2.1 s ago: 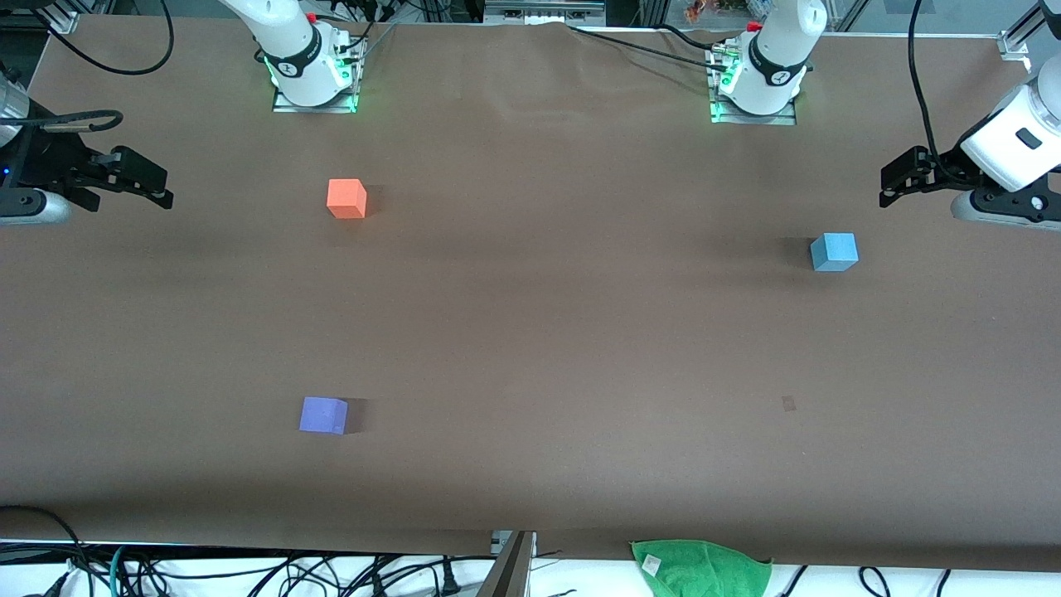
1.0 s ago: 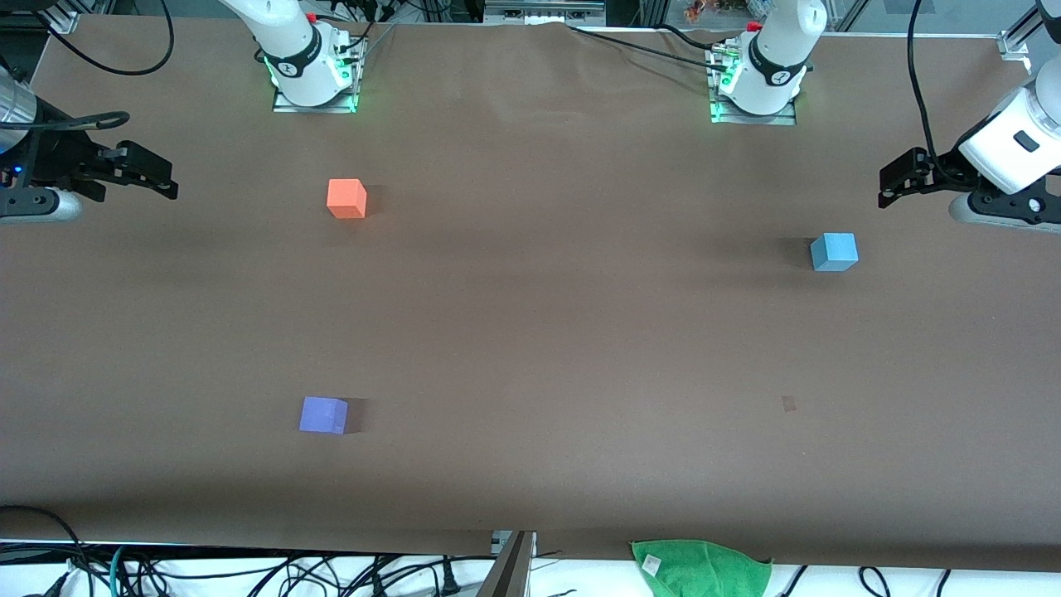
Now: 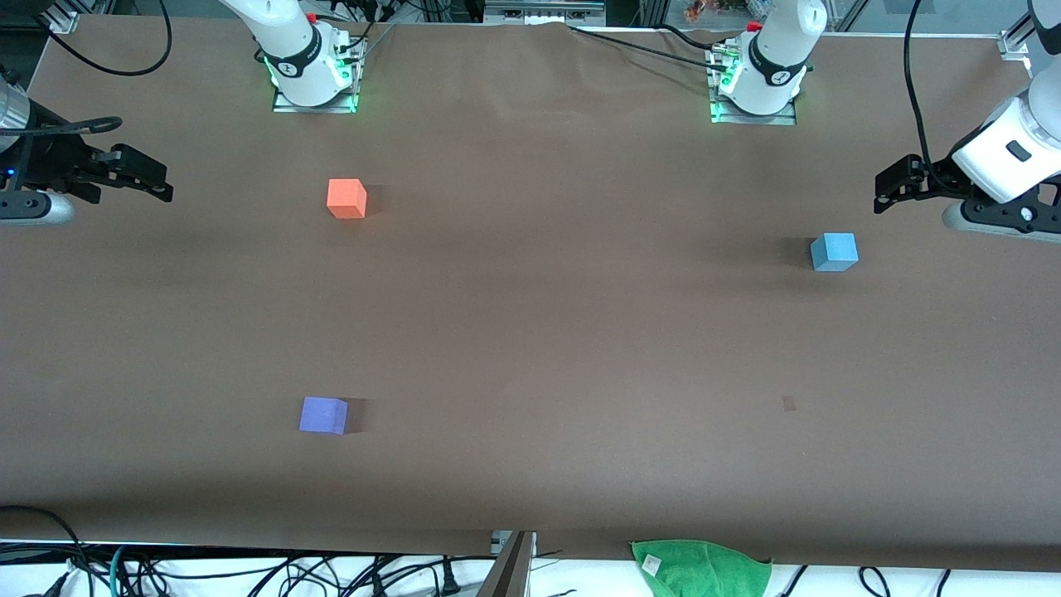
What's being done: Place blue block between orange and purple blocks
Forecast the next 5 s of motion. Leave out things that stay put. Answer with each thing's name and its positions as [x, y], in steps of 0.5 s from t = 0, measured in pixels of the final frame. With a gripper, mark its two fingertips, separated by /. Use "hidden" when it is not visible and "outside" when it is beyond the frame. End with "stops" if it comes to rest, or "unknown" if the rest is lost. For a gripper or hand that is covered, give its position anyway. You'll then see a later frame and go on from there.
light blue block: [834, 252] [834, 252] [834, 252] [834, 252] [834, 252] [834, 252] [834, 252] [834, 252] [839, 259] [836, 262] [812, 252]
robot's left gripper: [878, 207]/[945, 215] [871, 217]/[936, 226] [884, 221]/[949, 228] [902, 230]/[962, 233] [876, 257]/[929, 258] [843, 252]/[890, 253] [818, 252]/[861, 254] [813, 249]/[853, 250] [820, 253]/[847, 253] [826, 261]/[855, 263] [793, 244]/[829, 246]

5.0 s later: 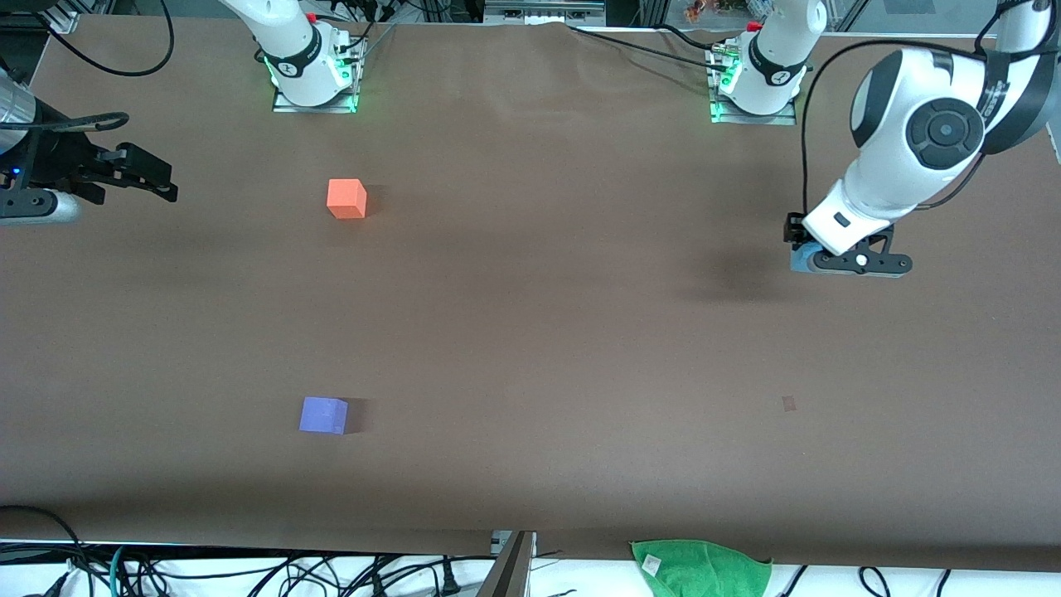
light blue block: [812, 252] hidden hidden [543, 262] stops
robot's left gripper: [794, 244]/[829, 246] [675, 246]/[709, 249] [555, 244]/[585, 247] [525, 257]/[552, 259] [517, 261]/[558, 264] [530, 233]/[577, 236] [613, 195]/[669, 193] [760, 232]/[822, 240] [852, 209]/[916, 224] [864, 219]/[927, 235] [863, 220]/[929, 232]
robot's right gripper: [105, 197]/[172, 195] [106, 197]/[173, 195] [114, 197]/[181, 194] [115, 197]/[182, 193] [113, 197]/[180, 194] [106, 203]/[173, 200] [147, 251]/[208, 249] [212, 274]/[268, 268] [375, 274]/[427, 276] [490, 264]/[536, 273] [517, 272]/[558, 284]

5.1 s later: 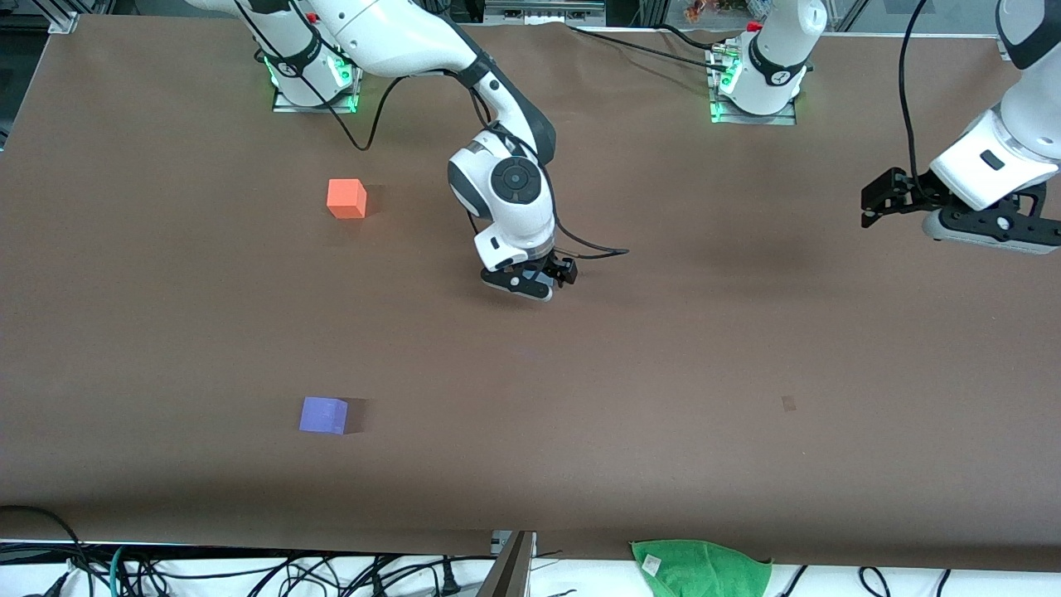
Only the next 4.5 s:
light blue block: [539, 265] hidden hidden hidden hidden [335, 312] stops
robot's right gripper: [519, 272]/[559, 284] [525, 269]/[565, 278] [529, 273]/[554, 279] [458, 307]/[486, 310] [335, 329]/[364, 329] [319, 320]/[345, 321] [321, 317]/[349, 320] [302, 305]/[349, 310] [222, 259]/[281, 262] [146, 187]/[212, 185]

